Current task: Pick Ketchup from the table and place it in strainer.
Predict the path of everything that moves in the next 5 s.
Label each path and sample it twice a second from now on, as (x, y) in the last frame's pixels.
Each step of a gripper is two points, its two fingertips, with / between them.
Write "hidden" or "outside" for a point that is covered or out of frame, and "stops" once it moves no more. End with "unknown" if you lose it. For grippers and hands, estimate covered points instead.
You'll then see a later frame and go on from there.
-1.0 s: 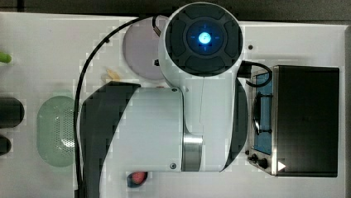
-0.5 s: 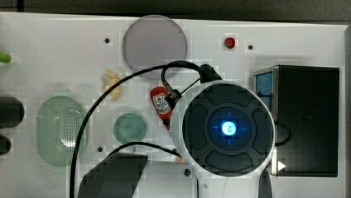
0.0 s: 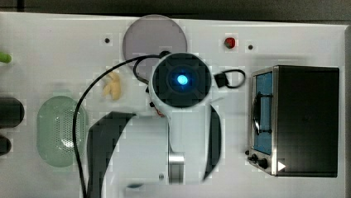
red ketchup bottle: (163, 108) hidden hidden (163, 108) (164, 106) hidden (135, 75) (115, 90) (81, 114) (63, 129) hidden
gripper: (192, 109)/(161, 95) (180, 108)/(154, 111) (177, 101)/(152, 105) (175, 111)/(153, 115) (173, 111)/(157, 114) (173, 108)/(157, 111) (168, 96)/(147, 102) (104, 101)/(81, 105) (61, 133)/(40, 134) (63, 133)/(43, 133) (71, 127)/(45, 124)

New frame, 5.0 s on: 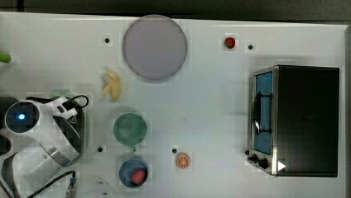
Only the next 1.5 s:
gripper: (72, 128)/(45, 125) (77, 108)/(47, 100) (124, 98)/(93, 74) (207, 115)/(186, 81)

